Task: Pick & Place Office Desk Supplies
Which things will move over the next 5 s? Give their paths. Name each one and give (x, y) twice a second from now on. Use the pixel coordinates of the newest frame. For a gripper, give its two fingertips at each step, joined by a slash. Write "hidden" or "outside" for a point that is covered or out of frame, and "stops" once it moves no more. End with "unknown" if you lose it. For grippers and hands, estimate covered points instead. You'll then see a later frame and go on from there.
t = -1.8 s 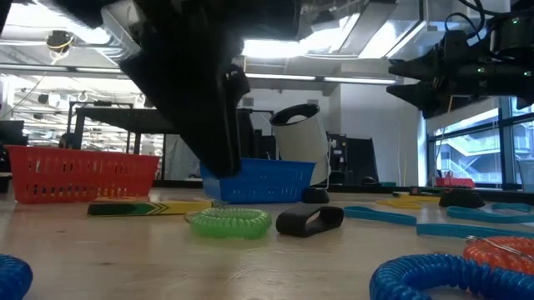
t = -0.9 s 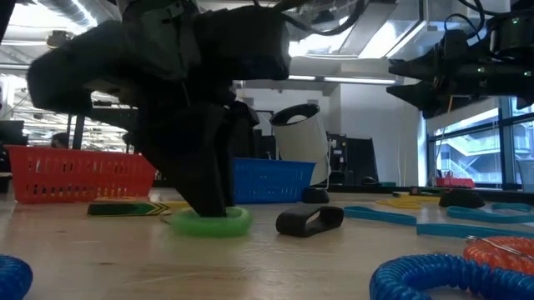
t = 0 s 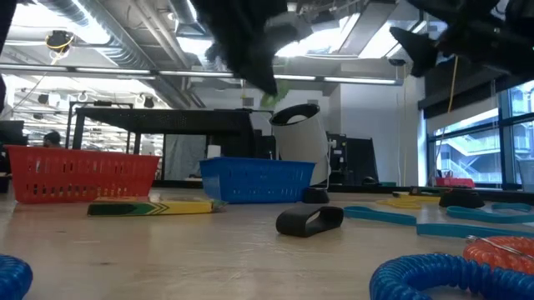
green coiled wristband: (274, 96) (250, 146) hidden hidden hidden hidden hidden hidden hidden hidden hidden
yellow and green crayon box: (154, 207) (154, 207) (154, 207) (154, 207) (154, 207) (154, 207) (159, 206) (159, 206) (178, 209) (184, 209) (195, 209)
robot's left gripper: (273, 95)/(273, 96) (250, 142)/(251, 142) (243, 166)/(245, 167) (235, 132)/(244, 133) (161, 128)/(163, 128) (100, 191)/(102, 195) (109, 197)/(110, 201) (109, 197)/(110, 202) (126, 197)/(126, 201) (134, 196)/(134, 199) (154, 193)/(156, 196)
robot's right gripper: outside/(388, 28) (364, 12)/(351, 39) (333, 61)/(324, 77) (326, 67)/(321, 85) (281, 67)/(284, 94) (255, 126)/(274, 147) (254, 169)/(278, 188) (251, 160)/(277, 186) (236, 177)/(265, 206) (230, 175)/(260, 207) (240, 186)/(259, 207)

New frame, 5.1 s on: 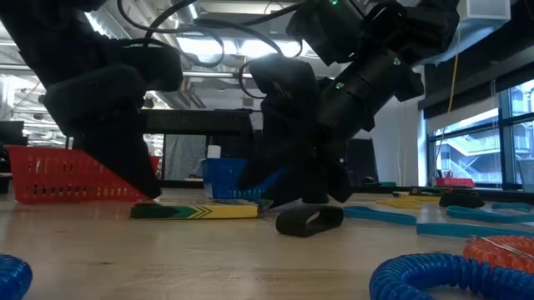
yellow and green crayon box: (197, 209) (192, 209) (196, 203) (204, 192) (212, 179) (217, 170) (216, 158) (201, 132) stops
robot's left gripper: (155, 193)/(157, 196) (157, 192)/(159, 195) (163, 181)/(165, 183) (219, 103)/(221, 98) (219, 98)/(227, 90) (209, 98)/(219, 83) (190, 81)/(202, 69) (195, 85)/(206, 81) (200, 84)/(210, 80) (195, 108)/(203, 105) (198, 91)/(205, 83)
robot's right gripper: (242, 188)/(259, 207) (252, 199)/(257, 204) (253, 195)/(253, 195) (258, 170)/(258, 170) (259, 151)/(259, 151) (258, 139)/(258, 139) (255, 128)/(255, 128) (250, 101)/(250, 101) stops

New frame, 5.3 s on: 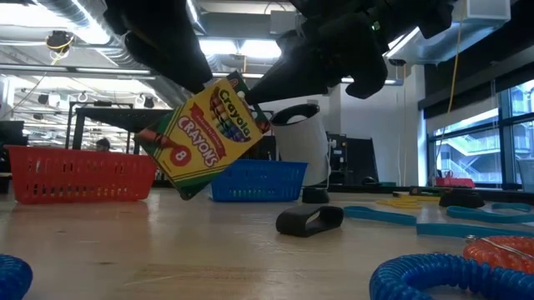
yellow and green crayon box: (202, 135) (201, 134) (198, 132) (197, 122) (129, 24) hidden hidden hidden hidden hidden hidden
robot's left gripper: (203, 92)/(209, 81) (208, 116)/(217, 107) (210, 115)/(211, 113) (207, 113)/(209, 111) (160, 32)/(161, 27) outside outside outside outside outside (102, 57)/(110, 44)
robot's right gripper: (249, 99)/(249, 99) (249, 99)/(249, 99) (248, 97)/(248, 97) (260, 101)/(259, 97) (330, 49)/(326, 56) (340, 60)/(335, 67) (333, 55)/(331, 63) (332, 55)/(331, 62) (332, 55)/(330, 62) (326, 43)/(322, 53) (393, 73)/(387, 79)

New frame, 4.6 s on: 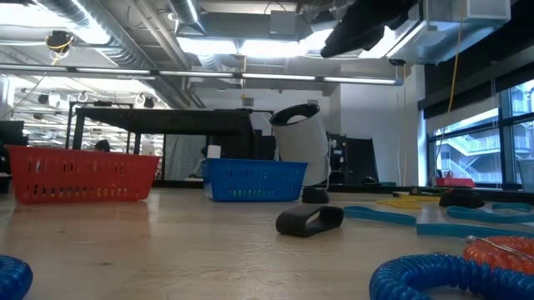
wide black rubber band: (461, 198) (461, 198) (461, 198) (461, 198) (446, 189) (430, 180) (376, 109) (313, 23) (297, 6) (293, 7) (295, 10)
robot's left gripper: outside (122, 63)/(130, 49) (180, 61)/(191, 45) (182, 63)/(193, 48) (186, 59)/(197, 45) (188, 57)/(198, 44) (236, 50)/(248, 38) (297, 12)/(313, 1) (312, 5)/outside (332, 7)/outside outside
robot's right gripper: (329, 46)/(324, 57) (400, 84)/(396, 88) (451, 173)/(450, 170) (448, 192)/(448, 192) (453, 210)/(453, 208) (435, 196)/(435, 196) (329, 73)/(329, 74) outside outside outside outside

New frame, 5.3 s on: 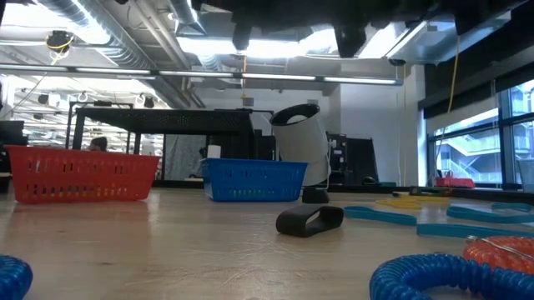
wide black rubber band: (297, 13) (199, 61) (103, 125) hidden hidden hidden hidden hidden hidden hidden hidden
wide black rubber band: (315, 196) (315, 196) (315, 196) (315, 196) (315, 196) (315, 196) (315, 196) (315, 196) (315, 196) (317, 195) (330, 192)
robot's left gripper: (334, 12)/(334, 11) (220, 80)/(221, 80) (69, 164)/(69, 164) (65, 174)/(67, 175) (73, 156)/(79, 155) (143, 113)/(150, 104) (203, 52)/(206, 35) (205, 50)/(207, 33) (204, 49)/(206, 32) (198, 42)/(199, 24) (198, 18)/outside
robot's right gripper: (307, 1)/(302, 13) (335, 42)/(331, 56) (337, 46)/(333, 59) (337, 46)/(333, 59) (339, 51)/(335, 64) (343, 131)/(338, 133) (327, 188)/(323, 185) (319, 204)/(315, 199) (325, 204)/(319, 204) stops

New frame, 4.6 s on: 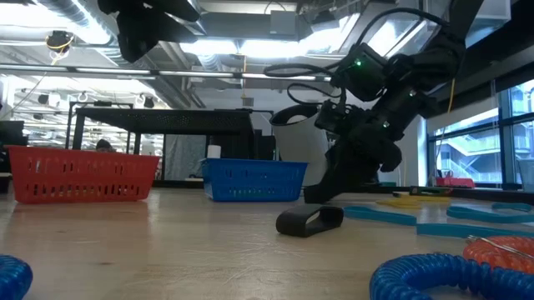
wide black rubber band: (317, 195) (334, 191) (331, 151) (316, 86) (308, 47) (310, 46) (310, 43) (306, 43) (291, 46) (210, 88) (133, 130)
robot's left gripper: (196, 40)/(197, 21) (201, 6)/outside (231, 6)/outside (283, 22)/(290, 9) (297, 49)/(305, 43) (294, 54)/(299, 51) (301, 46)/(301, 46) (301, 46)/(301, 46) (292, 52)/(292, 52) (218, 86)/(219, 85) (110, 136)/(110, 136)
robot's right gripper: (323, 207)/(320, 205) (328, 206)/(328, 206) (337, 112)/(336, 113) (316, 42)/(315, 43) (312, 45)/(312, 46) (314, 42)/(313, 43) (313, 40)/(313, 41) (313, 43)/(308, 52) (337, 45)/(323, 63) (341, 32)/(338, 48) (348, 59)/(347, 72)

